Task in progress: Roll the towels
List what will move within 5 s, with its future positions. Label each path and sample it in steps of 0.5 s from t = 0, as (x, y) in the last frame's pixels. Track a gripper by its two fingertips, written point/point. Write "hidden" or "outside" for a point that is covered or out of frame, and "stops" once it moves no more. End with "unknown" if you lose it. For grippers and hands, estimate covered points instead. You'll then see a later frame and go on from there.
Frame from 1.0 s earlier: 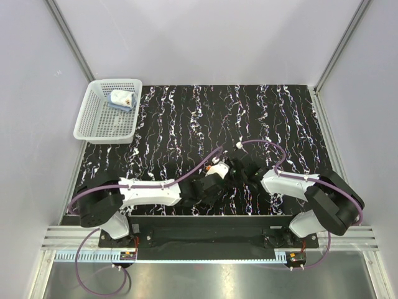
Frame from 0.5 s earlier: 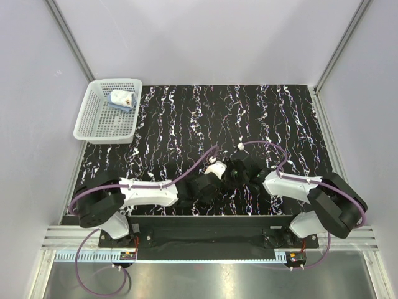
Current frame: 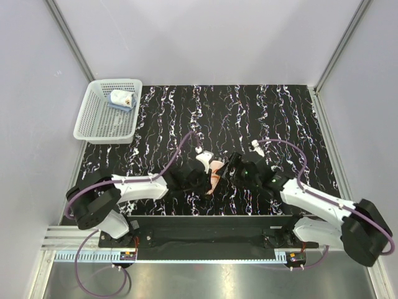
orange and white rolled towel: (213, 177) (209, 173) (206, 172) (205, 171) (201, 172) (197, 172) (195, 170) (193, 167) (183, 159) (152, 129) (121, 101)
robot's left gripper: (208, 185)/(211, 187) (202, 181)/(204, 181) (202, 181)/(204, 180) (203, 182)/(205, 180) (188, 177)/(196, 176) (182, 170)/(190, 171) (183, 168)/(190, 169) (189, 166)/(190, 167) (186, 167)/(186, 167) (166, 139)/(167, 139) (117, 103)/(117, 102)
robot's right gripper: (217, 173)/(231, 180) (213, 174)/(227, 181) (206, 168)/(217, 173) (204, 169)/(209, 171) (204, 165)/(207, 165) (195, 170)/(197, 169) (192, 167)/(194, 166) (191, 164)/(192, 164) (188, 170)/(196, 168) (212, 164)/(225, 166) (212, 170)/(226, 172)

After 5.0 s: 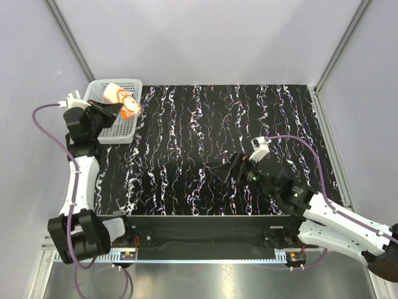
orange and white rolled towel: (122, 101) (105, 95) (114, 95) (118, 108) stops
robot's left gripper: (120, 105)/(120, 105) (103, 98)/(103, 98) (112, 97)/(112, 97) (115, 110)/(115, 110) (117, 110)/(117, 110) (115, 121)/(118, 108) (109, 121)/(113, 103) (94, 125)/(105, 108) (110, 135)/(131, 128) (108, 161)/(127, 151) (110, 159)/(128, 150)
robot's right gripper: (212, 170)/(226, 172) (211, 177)/(225, 179) (209, 180)/(225, 182) (209, 180)/(225, 182) (210, 180)/(226, 182) (213, 180)/(229, 182) (217, 182)/(234, 184) (216, 181)/(233, 182) (209, 182)/(226, 182) (214, 185)/(230, 183) (214, 190)/(230, 187)

